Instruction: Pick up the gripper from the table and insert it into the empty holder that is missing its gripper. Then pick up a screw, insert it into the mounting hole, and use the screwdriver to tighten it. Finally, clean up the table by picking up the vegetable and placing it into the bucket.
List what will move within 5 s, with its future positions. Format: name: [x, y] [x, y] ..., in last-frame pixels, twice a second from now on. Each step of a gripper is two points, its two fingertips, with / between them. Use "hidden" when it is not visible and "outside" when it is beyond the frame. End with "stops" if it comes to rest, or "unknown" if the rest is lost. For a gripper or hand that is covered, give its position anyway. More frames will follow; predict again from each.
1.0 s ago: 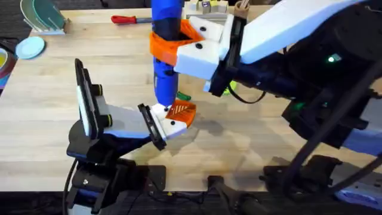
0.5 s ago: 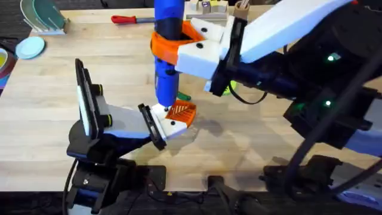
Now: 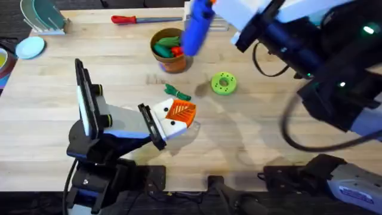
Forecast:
blue electric screwdriver: [201, 14] hidden hidden hidden hidden [266, 60] stops
left gripper: [195, 105]/[196, 107] [195, 104]/[196, 106] [195, 103]/[196, 106] [190, 98]/[196, 104] [181, 90]/[196, 102] [173, 81]/[196, 99] [162, 73]/[186, 78] [150, 64]/[176, 57] [152, 76]/[180, 64] [153, 87]/[184, 72] [155, 99]/[187, 80]
right gripper: [195, 5]/[205, 0] [254, 40]/[257, 30] [265, 60]/[265, 49] [261, 68]/[262, 53] [259, 70]/[260, 49] [257, 73]/[258, 45] [250, 49]/[255, 26] [244, 26]/[253, 7] [242, 25]/[252, 7] stops

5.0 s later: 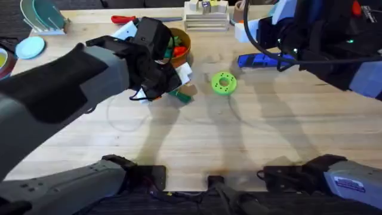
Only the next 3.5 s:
green toy asparagus bundle: [177, 93] [177, 94] [177, 94] [174, 97] [180, 65] [165, 38] [166, 42] [167, 42]
left gripper: [155, 99]/[187, 80] [161, 100]/[187, 85] [167, 100]/[186, 91] [171, 97]/[180, 94] [177, 66]/[186, 63] [161, 37]/[169, 33] [151, 40]/[179, 28] [143, 29]/[177, 15]

